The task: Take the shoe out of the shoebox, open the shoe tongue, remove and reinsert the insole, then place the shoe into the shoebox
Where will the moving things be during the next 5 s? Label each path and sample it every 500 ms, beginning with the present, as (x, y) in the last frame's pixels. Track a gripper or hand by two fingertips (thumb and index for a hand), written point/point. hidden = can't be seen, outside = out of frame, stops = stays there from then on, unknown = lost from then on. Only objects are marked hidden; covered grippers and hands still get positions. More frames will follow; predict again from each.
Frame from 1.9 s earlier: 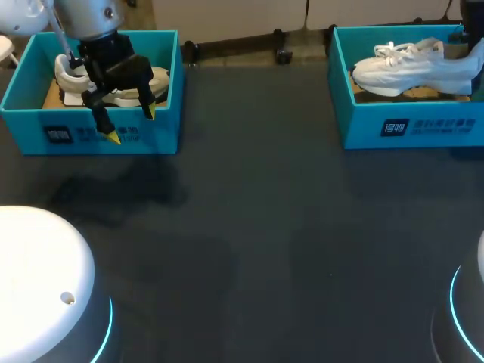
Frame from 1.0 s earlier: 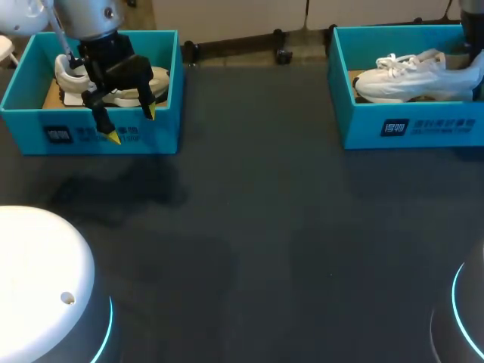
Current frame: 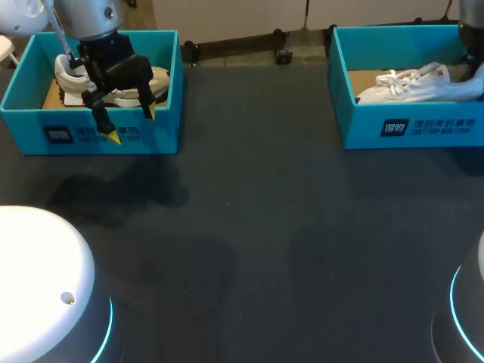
white sneaker: (421, 91) (420, 97) (420, 101) stops
robot's left gripper: (148, 120)/(118, 142) (148, 120)/(118, 142) (148, 120)/(118, 142) (148, 120)/(118, 142) (148, 120)/(118, 142) (148, 120)/(118, 142) (148, 120)/(118, 142) (148, 120)/(118, 142) (148, 120)/(118, 142) (148, 120)/(118, 142) (119, 108)/(84, 125)
robot's right gripper: (482, 84)/outside (477, 92)/(482, 90) (475, 101)/(481, 100) (473, 107)/(479, 105) (474, 109)/(480, 107) (472, 107)/outside (467, 100)/outside (460, 88)/outside (462, 81)/outside (464, 82)/outside (465, 83)/outside

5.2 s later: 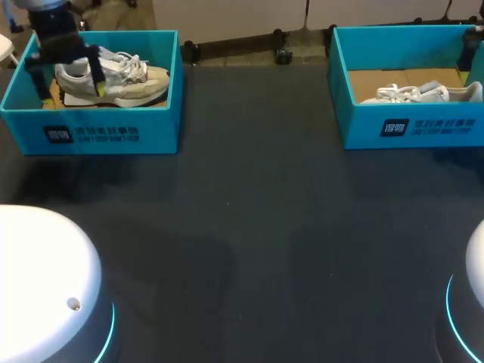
beige and white sneaker: (110, 80) (110, 80) (110, 80) (110, 80) (110, 80) (110, 80) (110, 80) (110, 80) (111, 80) (113, 77) (111, 68)
robot's left gripper: (98, 97)/(58, 110) (64, 71)/(23, 77) (63, 71)/(23, 76) (56, 57)/(18, 59) (55, 46)/(18, 46) (67, 58)/(32, 56) (76, 69)/(43, 68) (79, 75)/(50, 74) (73, 81)/(56, 80) (67, 83)/(61, 82) (63, 77)/(57, 77)

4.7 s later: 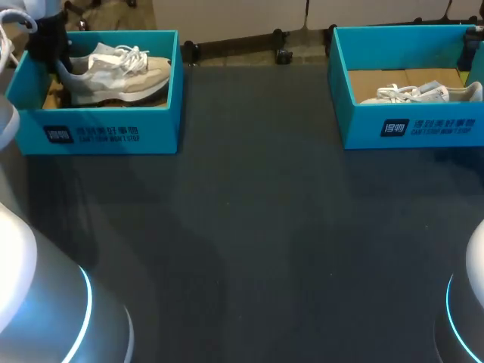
beige and white sneaker: (113, 76) (110, 64) (108, 51) (105, 36) (99, 20) (98, 20) (93, 22) (83, 25) (98, 62) (116, 97) (131, 121)
robot's left gripper: (66, 81)/(60, 81) (62, 72)/(57, 71) (61, 58)/(56, 58) (55, 42)/(49, 42) (42, 23)/(36, 23) (37, 18)/(30, 18) (36, 22)/(29, 21) (13, 21)/(5, 20) (27, 61)/(19, 60) (49, 105)/(41, 103) (52, 115)/(43, 114)

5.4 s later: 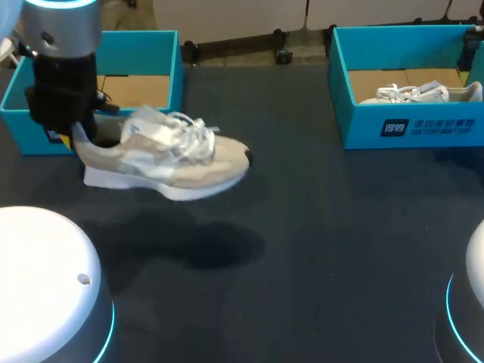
beige and white sneaker: (160, 156) (197, 194) (208, 204) (234, 226) (252, 233) (262, 237) (268, 243) stops
robot's left gripper: (82, 147)/(73, 145) (119, 185)/(110, 183) (130, 193)/(122, 191) (158, 216)/(150, 214) (180, 225)/(172, 224) (191, 231)/(184, 229) (198, 239)/(191, 238) (218, 235)/(190, 232) (217, 206)/(172, 215) (189, 198)/(146, 220) (168, 192)/(132, 222)

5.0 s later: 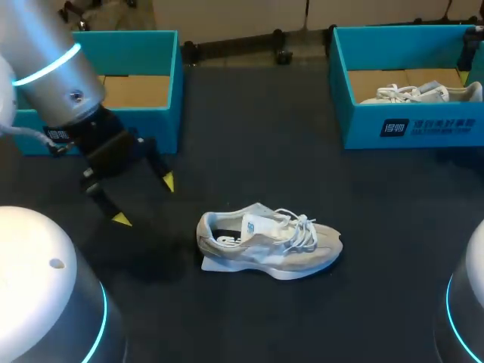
human hand: outside outside outside outside outside (68, 29)/(60, 31) (170, 27)/(162, 28) (244, 14)/(237, 15) (311, 22)/(304, 23) (358, 24)/(350, 26) outside
robot's left gripper: (168, 192)/(132, 222) (155, 198)/(133, 236) (148, 199)/(137, 239) (140, 205)/(131, 241) (144, 210)/(133, 244) (149, 212)/(140, 246) (153, 219)/(145, 253) (170, 218)/(165, 251) (189, 220)/(187, 252) (203, 224)/(201, 256) (214, 226)/(211, 259)

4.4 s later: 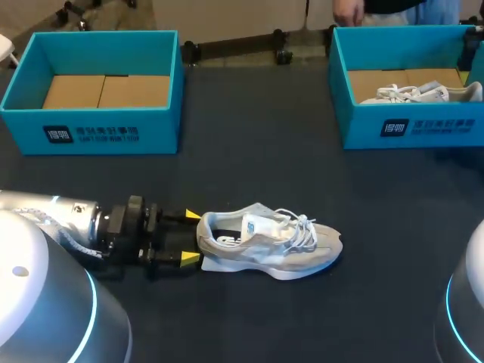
robot's left gripper: (201, 223)/(199, 255) (213, 226)/(210, 258) (219, 226)/(216, 259) (225, 228)/(221, 261) (227, 229)/(224, 261) stops
robot's right gripper: (465, 83)/outside (465, 83)/outside (465, 83)/outside (465, 83)/outside (465, 83)/outside (465, 83)/outside (465, 83)/outside (423, 90)/(467, 92) (375, 112)/(420, 114) (372, 115)/(417, 117) (339, 148)/(386, 154)

